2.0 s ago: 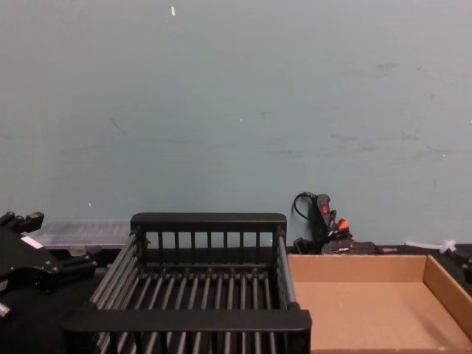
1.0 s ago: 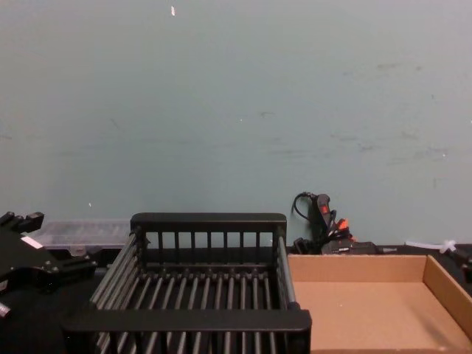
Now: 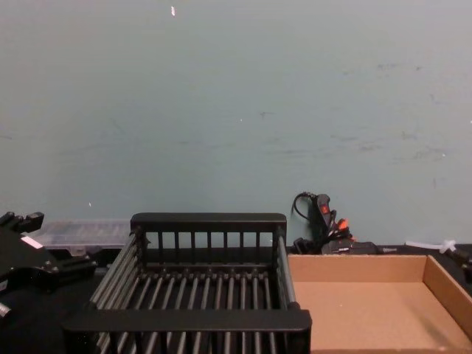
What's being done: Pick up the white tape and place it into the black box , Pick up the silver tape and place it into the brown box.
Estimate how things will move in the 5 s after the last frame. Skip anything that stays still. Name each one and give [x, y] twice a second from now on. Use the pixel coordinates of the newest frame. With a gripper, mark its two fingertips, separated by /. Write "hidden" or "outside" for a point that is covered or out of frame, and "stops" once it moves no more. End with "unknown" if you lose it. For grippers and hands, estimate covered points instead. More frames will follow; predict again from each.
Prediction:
robot's right gripper: [458, 247]/outside [458, 247]/outside [461, 240]/outside [461, 239]/outside [455, 266]/outside outside outside outside outside outside outside

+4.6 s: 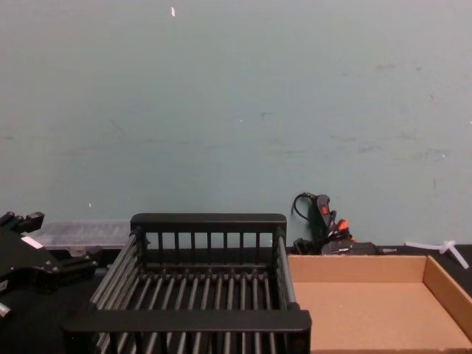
silver tape roll: hidden hidden hidden hidden hidden hidden hidden [450, 318] [428, 276] [406, 268] [390, 283]
robot's right gripper: outside outside outside outside outside outside outside [466, 286]/outside [438, 241]/[447, 238] [413, 241]/[421, 238] [397, 261]/[404, 258]

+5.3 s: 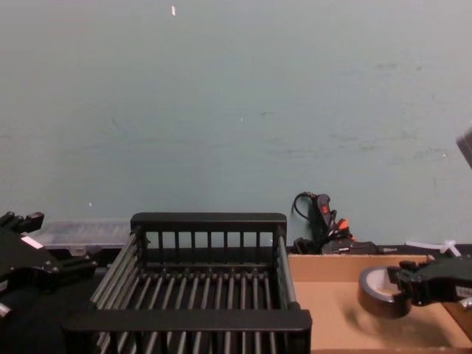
silver tape roll: [385, 292] [386, 301] [386, 309] [387, 318] stops
robot's right gripper: [393, 266]/[401, 263] [389, 267]/[405, 262] [377, 271]/[414, 257] [373, 268]/[422, 252] [383, 252]/[432, 237] [383, 316]/[433, 294] outside outside outside outside outside

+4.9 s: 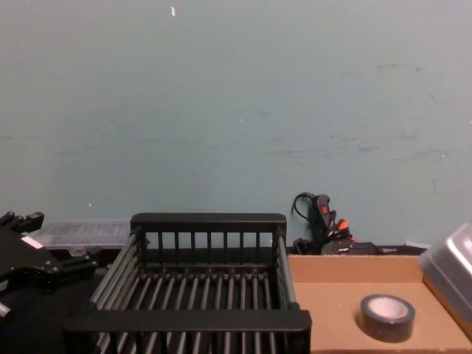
white tape roll: hidden hidden hidden hidden hidden hidden [304, 353] [300, 327] [289, 279] [261, 234] [234, 231]
robot's right gripper: outside outside outside outside outside outside outside [333, 303]/[339, 299] [313, 235]/[318, 232] [287, 195]/[292, 193] [255, 198]/[259, 196]

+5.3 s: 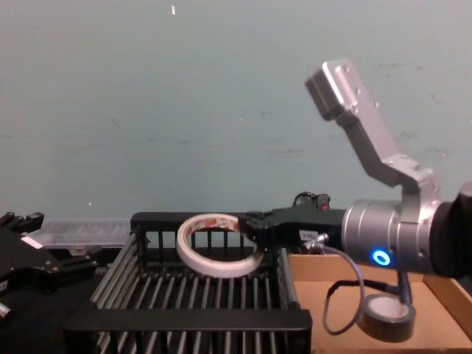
white tape roll: [221, 246] [220, 268] [223, 311] [233, 316] stops
robot's right gripper: [243, 217]/[248, 215] [243, 239]/[247, 237] [240, 240]/[249, 237] [227, 245]/[256, 232] [219, 248]/[265, 229] [219, 248]/[265, 229] [225, 220]/[271, 203] [289, 171]/[339, 158] [371, 192]/[426, 180] [397, 237]/[453, 225] [396, 236]/[453, 224]

